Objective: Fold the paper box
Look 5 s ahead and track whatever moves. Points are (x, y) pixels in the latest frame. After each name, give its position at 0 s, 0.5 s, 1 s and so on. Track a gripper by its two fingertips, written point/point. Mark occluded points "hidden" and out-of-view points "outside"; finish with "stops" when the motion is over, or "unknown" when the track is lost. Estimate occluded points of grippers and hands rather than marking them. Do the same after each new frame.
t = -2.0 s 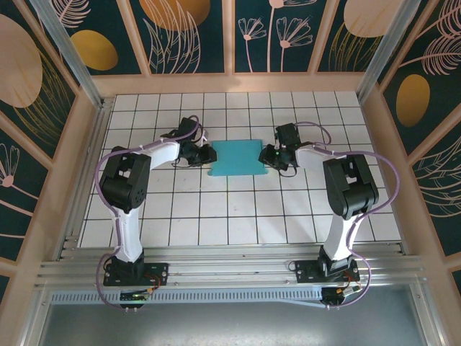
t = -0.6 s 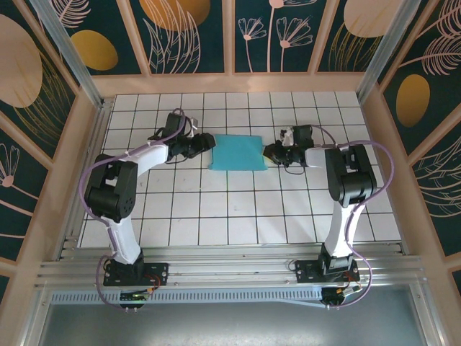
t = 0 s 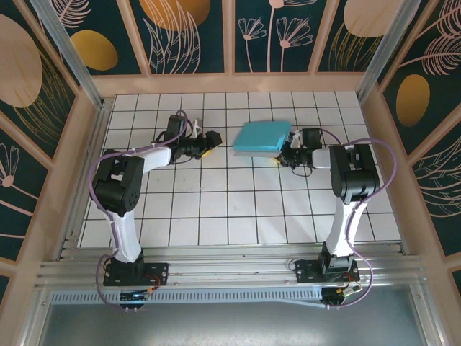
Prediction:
blue paper box: (261, 138) (257, 138) (254, 138) (252, 137) (249, 135) stops
robot's left gripper: (212, 149)/(222, 142) (236, 131)/(250, 137) (245, 141)/(256, 164) (249, 133)/(257, 154) (251, 134)/(254, 143) (247, 119)/(255, 126) (243, 91)/(257, 92) (209, 108)/(229, 105) (211, 128)/(227, 123) (210, 128)/(224, 122) (219, 129)/(229, 122)
robot's right gripper: (270, 155)/(271, 157) (269, 154)/(272, 157) (269, 154)/(272, 157) (269, 154)/(272, 157) (270, 154)/(273, 157) (282, 143)/(286, 146) (286, 130)/(297, 132) (275, 137)/(287, 144) (265, 137)/(273, 143) (266, 136)/(269, 139) (271, 137)/(273, 140)

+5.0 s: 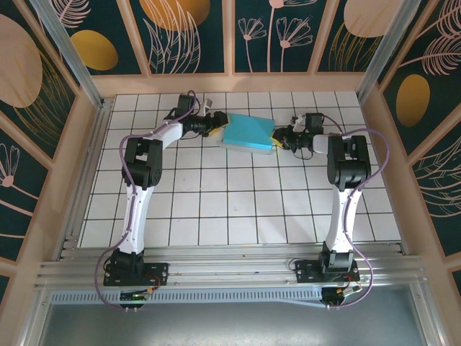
blue paper box: (248, 133) (247, 131) (247, 129) (237, 129) (226, 142) (229, 145) (232, 145) (235, 144) (238, 140) (241, 136) (245, 132)
robot's left gripper: (219, 129)/(229, 122) (230, 134)/(237, 128) (235, 136)/(239, 132) (214, 120)/(221, 120) (222, 133)/(228, 139) (227, 136)/(231, 142) (229, 138)/(232, 144) (219, 128)/(229, 146) (213, 135)/(224, 159) (220, 123)/(229, 149) (221, 115)/(230, 141)
robot's right gripper: (271, 137)/(273, 140) (272, 137)/(274, 140) (273, 136)/(276, 142) (281, 117)/(290, 123) (258, 137)/(270, 120) (252, 140)/(254, 116) (245, 142)/(243, 131) (249, 141)/(248, 134) (257, 135)/(257, 128) (262, 130)/(263, 122) (262, 133)/(262, 125)

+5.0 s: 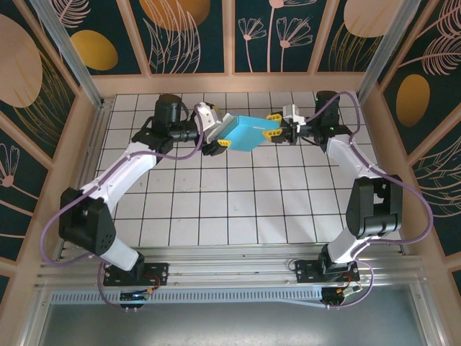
blue paper box: (245, 132) (246, 131) (236, 132) (230, 145) (227, 153) stops
robot's left gripper: (221, 115)/(229, 141) (230, 128)/(232, 137) (223, 131)/(225, 137) (220, 139)/(221, 144) (222, 147)/(223, 157) (223, 144)/(225, 161) (225, 125)/(231, 149) (163, 112)/(187, 115) (184, 136)/(202, 139) (193, 147)/(207, 151) (190, 140)/(202, 143)
robot's right gripper: (262, 133)/(262, 125) (263, 132)/(263, 124) (262, 136)/(266, 114) (263, 123)/(277, 107) (262, 142)/(280, 127) (263, 143)/(282, 129) (262, 143)/(280, 132) (252, 137)/(263, 135) (250, 137)/(257, 136) stops

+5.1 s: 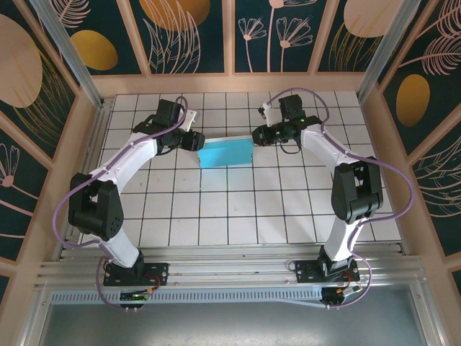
robot's left gripper: (190, 138)/(201, 142) (193, 141)/(200, 143) (196, 143)/(200, 144) (197, 144)/(200, 144) (197, 144)/(199, 144) (196, 143)/(198, 144) (196, 146)/(199, 146) (197, 149)/(202, 149) stops

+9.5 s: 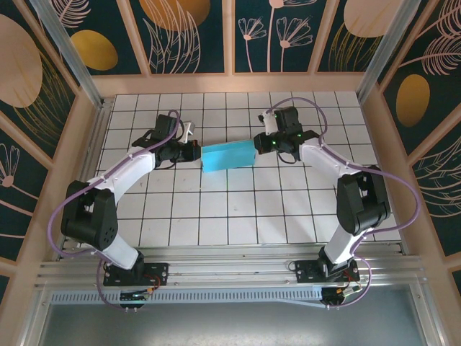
robot's left gripper: (200, 153)/(200, 153) (199, 153)/(200, 153) (198, 154)/(201, 154) (196, 151)/(202, 151) (193, 147)/(199, 144) (195, 145)/(200, 141) (197, 145)/(201, 142) (198, 146)/(202, 143) (199, 145)/(202, 143) (199, 149)/(201, 147) (193, 150)/(201, 144)
robot's right gripper: (255, 143)/(256, 143) (255, 145)/(259, 144) (254, 142)/(260, 141) (253, 135)/(260, 134) (256, 128)/(263, 130) (254, 135)/(259, 136) (255, 136)/(257, 137) (255, 136)/(257, 137) (255, 138)/(256, 139) (255, 141)/(258, 142) (255, 130)/(263, 133)

